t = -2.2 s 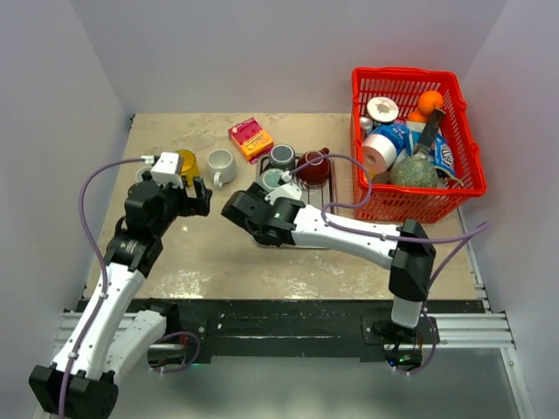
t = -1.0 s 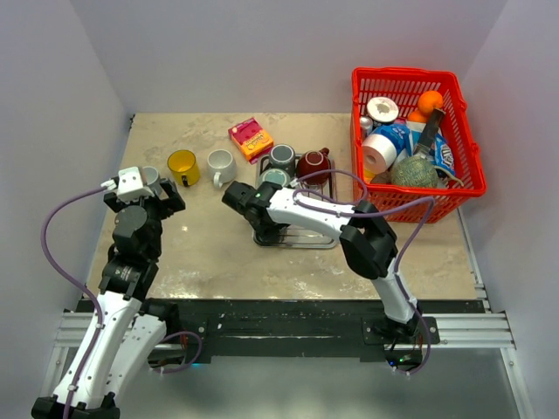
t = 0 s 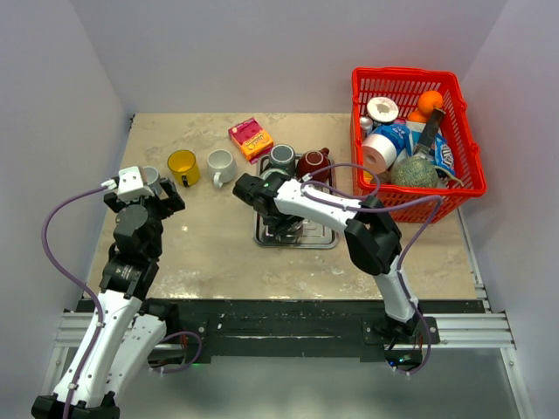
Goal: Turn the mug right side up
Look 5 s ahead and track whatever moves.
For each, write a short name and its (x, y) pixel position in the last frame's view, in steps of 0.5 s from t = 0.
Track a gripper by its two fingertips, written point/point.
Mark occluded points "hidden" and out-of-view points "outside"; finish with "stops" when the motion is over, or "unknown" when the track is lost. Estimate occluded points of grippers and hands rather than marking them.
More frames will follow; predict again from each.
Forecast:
round grey-blue mug: (289, 222) (296, 222) (300, 222) (302, 221) (303, 221) (304, 220) (302, 218) (286, 192) (271, 193) (264, 194) (256, 200)
robot's left gripper: (136, 192)/(171, 182) (136, 192)/(170, 182) (136, 192)/(170, 182) (135, 192)/(170, 182) (135, 192)/(170, 182) (135, 192)/(170, 182) (135, 192)/(170, 182) (176, 188)/(207, 188) (225, 195)/(241, 208) (234, 208)/(240, 233) (234, 205)/(234, 229)
robot's right gripper: (269, 206)/(282, 226) (275, 207)/(290, 230) (282, 210)/(297, 234) (277, 202)/(291, 226) (281, 209)/(293, 229) (293, 225)/(295, 229) (287, 216)/(290, 220) (273, 211)/(277, 214) (268, 220)/(270, 220) (263, 225)/(264, 225) (257, 232)/(258, 231)

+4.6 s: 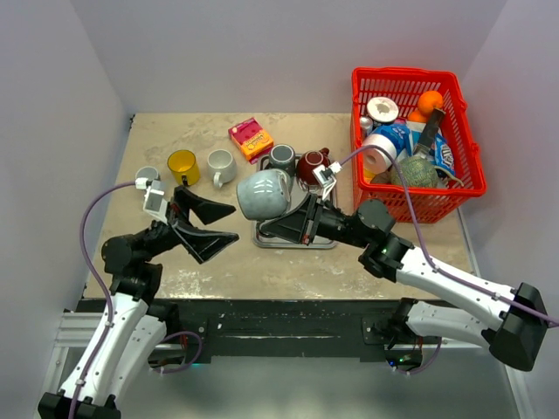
round grey-blue mug: (263, 195) (253, 202) (250, 203) (237, 205) (221, 207) (192, 210) (161, 215) (142, 221) (135, 223) stops
robot's left gripper: (234, 207)/(237, 233) (236, 203)/(236, 221) (247, 210)/(248, 215) (252, 214)/(252, 216) (233, 206)/(236, 206) (207, 216)/(210, 217) (172, 214)/(175, 214) (156, 219)/(159, 219) (142, 215)/(154, 210) (117, 195)/(141, 185) (103, 189)/(134, 172)
robot's right gripper: (262, 227)/(262, 226) (254, 234)/(254, 233) (249, 236)/(250, 235) (251, 237)/(254, 237) (266, 235)/(282, 237) (282, 237)/(300, 238) (286, 241)/(305, 242) (279, 242)/(298, 243) (276, 239)/(296, 241) (286, 236)/(313, 240) (292, 216)/(323, 222)

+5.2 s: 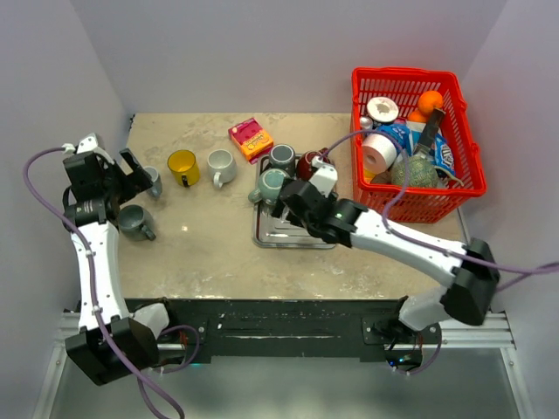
round teal mug: (273, 186) (273, 186) (273, 186) (273, 186) (273, 186) hidden hidden hidden (254, 189) (234, 178) (216, 166)
robot's left gripper: (119, 191)/(149, 176) (172, 197)/(195, 192) (184, 212)/(206, 212) (179, 212)/(202, 209) (179, 213)/(202, 209) (178, 213)/(201, 209) (178, 213)/(201, 209) (178, 213)/(201, 209) (179, 213)/(202, 209) (192, 215)/(210, 213) (207, 211)/(215, 210)
robot's right gripper: (277, 206)/(307, 214) (245, 206)/(270, 221) (252, 196)/(272, 215) (251, 183)/(267, 202) (260, 193)/(271, 206) (270, 198)/(283, 208) (282, 199)/(284, 200) (273, 201)/(277, 203) (256, 200)/(260, 202) (239, 194)/(243, 196) (222, 178)/(224, 180)

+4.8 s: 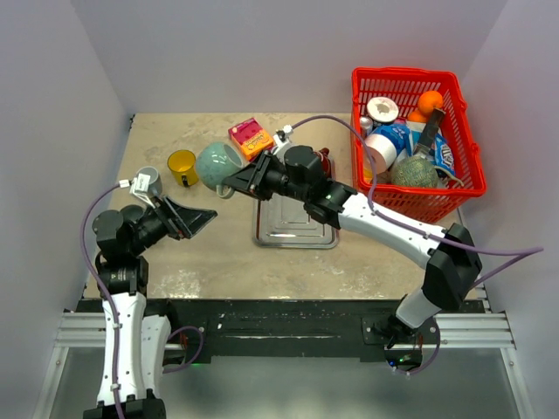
round teal mug: (219, 167) (209, 163) (198, 164) (188, 173) (193, 173) (196, 172) (196, 171) (201, 169) (205, 185) (195, 185) (190, 212)
robot's left gripper: (203, 210)/(215, 211) (209, 204)/(211, 201) (209, 197)/(207, 194) (208, 198)/(206, 196) (208, 200)/(207, 195) (207, 198)/(207, 195) (207, 198)/(207, 196) (202, 192)/(204, 190) (200, 195)/(203, 193) (193, 194)/(198, 193) (192, 217)/(197, 215)
robot's right gripper: (226, 181)/(229, 183) (219, 180)/(221, 182) (206, 188)/(207, 190) (198, 194)/(199, 196) (204, 196)/(205, 198) (205, 194)/(206, 196) (206, 193)/(207, 195) (205, 194)/(215, 199) (213, 198)/(228, 206) (231, 200)/(249, 209) (258, 202)/(276, 210)

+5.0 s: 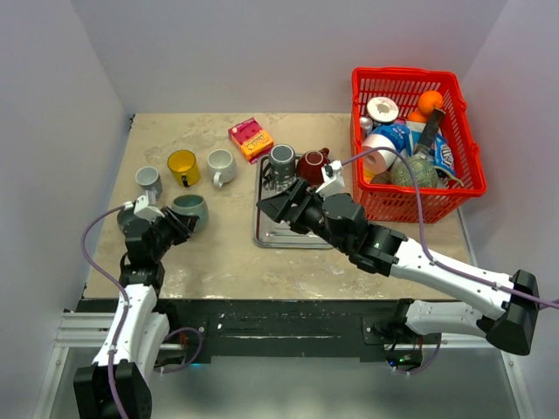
round teal mug: (190, 214) (175, 213) stops
robot's left gripper: (191, 218)/(196, 216) (178, 221)/(183, 218) (175, 221)/(186, 213) (174, 236)/(190, 222) (156, 229)/(178, 210) (164, 216)/(189, 204) (176, 214)/(201, 206) (182, 210)/(206, 200) (182, 203)/(206, 194) stops
robot's right gripper: (259, 202)/(277, 210) (261, 204)/(281, 211) (261, 207)/(280, 214) (265, 210)/(284, 218) (273, 215)/(299, 224) (264, 195)/(296, 201) (258, 154)/(283, 165) (261, 159)/(283, 169) (267, 164)/(281, 174) (276, 169)/(288, 178) (278, 167)/(291, 173)

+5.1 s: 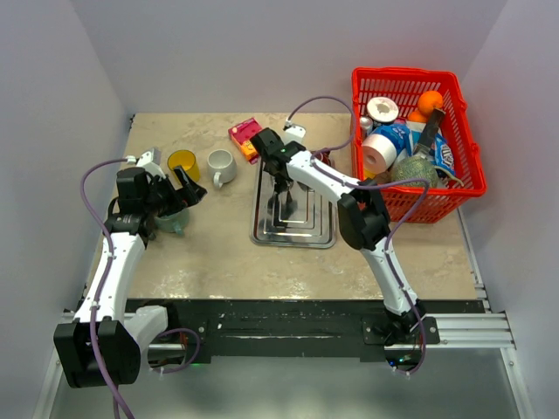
dark grey patterned mug: hidden hidden hidden hidden (270, 161) (248, 141) (233, 132) (227, 129) (230, 136) (236, 142) (239, 145)
robot's left gripper: (180, 200)/(205, 191) (180, 200)/(205, 191) (180, 200)/(204, 191) (180, 200)/(204, 191) (196, 194)/(216, 185) (222, 186)/(232, 181) (230, 173)/(234, 168) (232, 160)/(231, 155) (235, 164)/(234, 161) (236, 169)/(236, 168) (230, 173)/(232, 172)
robot's right gripper: (278, 168)/(290, 172) (277, 171)/(286, 172) (278, 172)/(284, 173) (279, 171)/(281, 172) (273, 172)/(277, 172) (251, 155)/(253, 157) (238, 146)/(239, 148) (230, 155)/(230, 156) (235, 157)/(236, 158) (238, 165)/(239, 166) (238, 177)/(248, 184)

